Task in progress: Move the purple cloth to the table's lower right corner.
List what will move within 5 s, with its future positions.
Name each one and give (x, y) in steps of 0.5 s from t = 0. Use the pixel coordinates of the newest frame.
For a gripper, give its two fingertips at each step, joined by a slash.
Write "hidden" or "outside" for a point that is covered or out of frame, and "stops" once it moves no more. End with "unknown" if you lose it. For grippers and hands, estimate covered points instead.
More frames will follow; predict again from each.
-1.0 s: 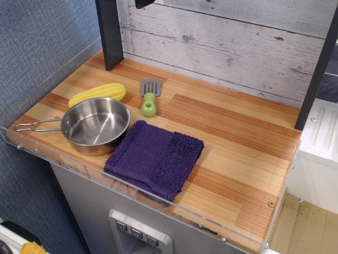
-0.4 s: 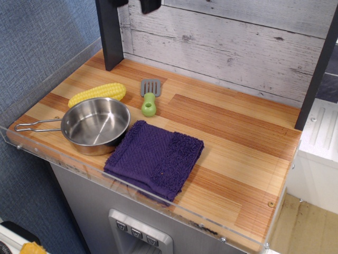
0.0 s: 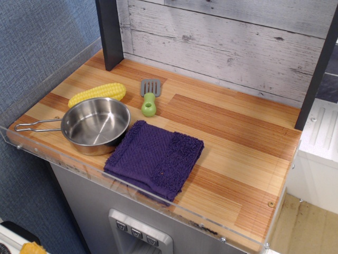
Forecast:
purple cloth: (155, 160) (155, 160) (155, 160) (155, 160) (155, 160) (155, 160) (152, 158) (152, 158) (154, 156) (168, 152) (181, 152)
black robot gripper: outside (146, 50)/(174, 63) (130, 55)/(160, 70) (120, 83)/(152, 100) (124, 119)/(156, 140) (139, 139)/(172, 160) (137, 147)/(168, 166) (131, 155)/(166, 172) (135, 160)/(169, 175) (149, 156)/(183, 172) (162, 155)/(195, 171)

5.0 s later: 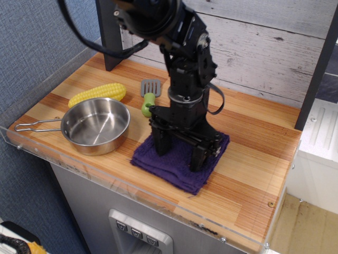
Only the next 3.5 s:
purple cloth: (181, 152) (200, 157) (216, 162) (223, 167) (229, 173) (223, 179) stops
black robot gripper: (162, 155)/(195, 171) (181, 158)/(215, 176) (196, 162)/(231, 182) (203, 167)/(238, 188) (208, 171)/(244, 194) (203, 126)/(243, 148) (206, 69)/(251, 86) (163, 46)/(204, 59)

